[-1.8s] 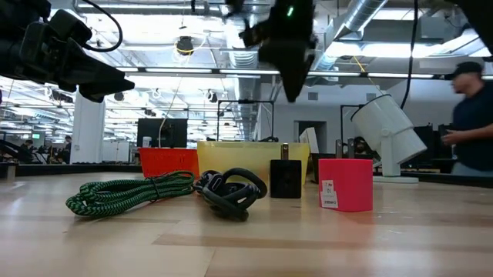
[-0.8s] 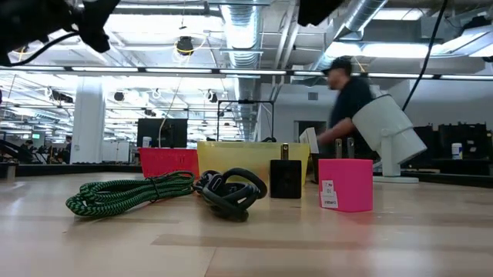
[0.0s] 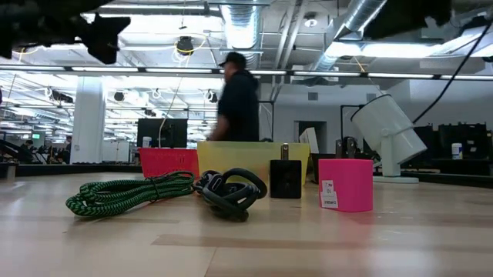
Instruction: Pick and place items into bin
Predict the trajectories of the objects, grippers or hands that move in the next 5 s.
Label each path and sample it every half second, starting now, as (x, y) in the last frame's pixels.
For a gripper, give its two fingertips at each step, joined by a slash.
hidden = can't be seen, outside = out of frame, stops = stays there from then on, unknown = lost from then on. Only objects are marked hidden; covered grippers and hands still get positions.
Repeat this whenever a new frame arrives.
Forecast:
green braided cable: (129, 193) (129, 193) (129, 193) (129, 193) (129, 193) (129, 193) (129, 193) (129, 193) (129, 193) (131, 192) (141, 181)
robot's left gripper: (132, 20)/(113, 1) (135, 46)/(116, 39) (142, 36)/(115, 40) (140, 85)/(109, 96) (154, 124)/(126, 134) (167, 125)/(138, 137) (166, 140)/(138, 151) (174, 173)/(146, 180) (173, 189)/(143, 195) (166, 191)/(152, 195) (149, 183)/(146, 184)
robot's right gripper: (363, 36)/(370, 38) (359, 73)/(366, 74) (359, 110)/(367, 108) (353, 115)/(364, 115) (352, 115)/(363, 115) (352, 115)/(363, 115) (351, 115)/(362, 115) (348, 114)/(359, 115) stops

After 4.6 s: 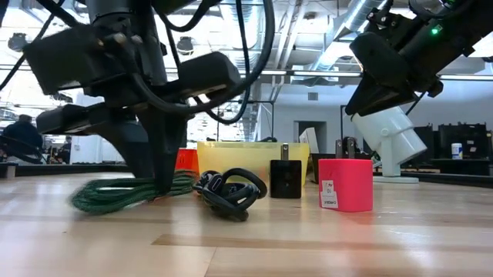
green braided cable: (132, 192) (144, 178) (176, 149) (217, 100) (235, 87) (246, 84) (245, 149) (245, 175) stops
robot's left gripper: (165, 191)/(157, 193) (153, 178)/(152, 178) (189, 144)/(188, 144) (221, 91)/(220, 92) (234, 75)/(233, 76) (247, 87)/(246, 88) (256, 82)/(254, 84) (255, 83)/(251, 86) (230, 91)/(223, 93) (206, 119)/(184, 127) (213, 116)/(186, 129)

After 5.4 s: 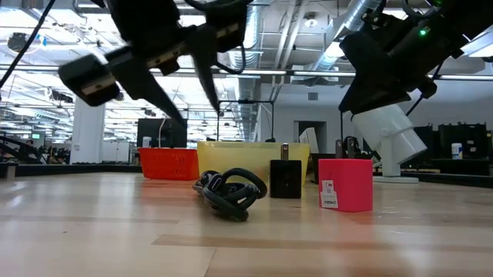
black coiled cable: (230, 193) (230, 193) (224, 193) (218, 193) (210, 192) (202, 166) (204, 125) (223, 73) (238, 75) (230, 136) (226, 155)
robot's left gripper: (219, 113)/(191, 128) (219, 161)/(186, 172) (225, 169)/(191, 179) (226, 194)/(190, 202) (199, 205)/(187, 207) (200, 165)/(191, 167) (200, 120)/(194, 123) (215, 67)/(210, 71) (241, 70)/(238, 73) (242, 122)/(235, 127) (233, 120)/(223, 128)
robot's right gripper: (340, 111)/(350, 113) (339, 112)/(350, 114) (338, 155)/(349, 152) (329, 153)/(340, 149) (334, 146)/(344, 142) (334, 146)/(344, 142) (334, 146)/(344, 142) (327, 130)/(337, 126) (308, 81)/(320, 81) (303, 47)/(314, 48) (303, 48)/(314, 49)

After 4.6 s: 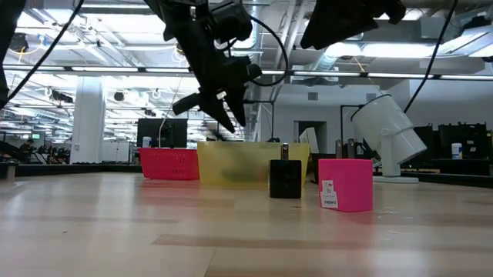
black coiled cable: (227, 150) (226, 156) (227, 168) stops
robot's left gripper: (243, 125)/(234, 131) (225, 117)/(214, 124) (210, 35)/(205, 40) outside outside (186, 6)/outside (210, 58)/(186, 56) (245, 53)/(221, 63) (274, 76)/(242, 95) (299, 87)/(262, 106) (303, 108)/(260, 125)
robot's right gripper: (303, 47)/(314, 49) (303, 48)/(314, 49) (303, 48)/(314, 49) (299, 20)/(311, 26) outside outside (388, 2)/(393, 5) (388, 5)/(393, 7) (389, 6)/(393, 8) (391, 8)/(394, 10) (393, 10)/(396, 13)

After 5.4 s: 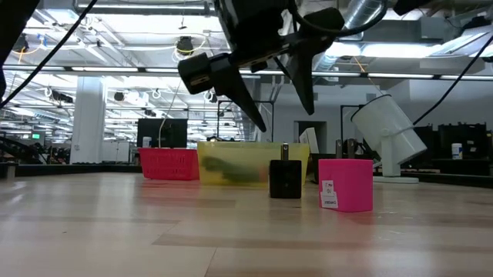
black wall charger: (286, 177) (286, 177) (286, 177) (286, 177) (286, 177) (286, 177) (286, 177) (286, 177) (290, 177) (296, 177) (302, 178)
robot's left gripper: (308, 112)/(265, 129) (308, 112)/(264, 128) (304, 139)/(258, 154) (305, 141)/(259, 155) (310, 139)/(264, 154) (312, 138)/(267, 154) (309, 140)/(264, 155) (307, 140)/(261, 155) (312, 148)/(267, 163) (313, 159)/(267, 172) (306, 161)/(268, 171)

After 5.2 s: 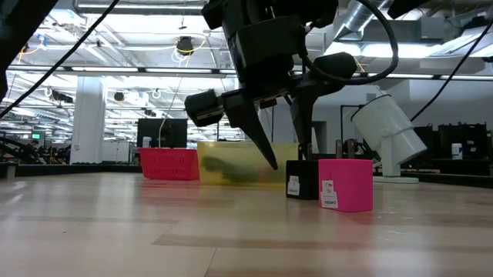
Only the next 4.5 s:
black wall charger: (305, 178) (298, 177) (294, 174) (275, 167) (269, 122) (242, 66) (209, 87) (188, 115) (183, 154) (176, 169)
robot's left gripper: (299, 162)/(270, 170) (281, 163)/(272, 165) (271, 164)/(270, 164) (261, 153)/(261, 153) (265, 109)/(265, 109) (234, 43)/(234, 43) (205, 50)/(205, 50) (178, 106)/(178, 106) (178, 112)/(177, 111) (178, 74)/(175, 71)
robot's right gripper: (389, 16)/(391, 18) (389, 16)/(391, 18) (388, 15)/(390, 17) (387, 15)/(390, 17) (385, 18)/(388, 21) (382, 20)/(386, 22) (371, 12)/(376, 17) (368, 20)/(372, 24) (362, 23)/(367, 27) (356, 49)/(358, 53)

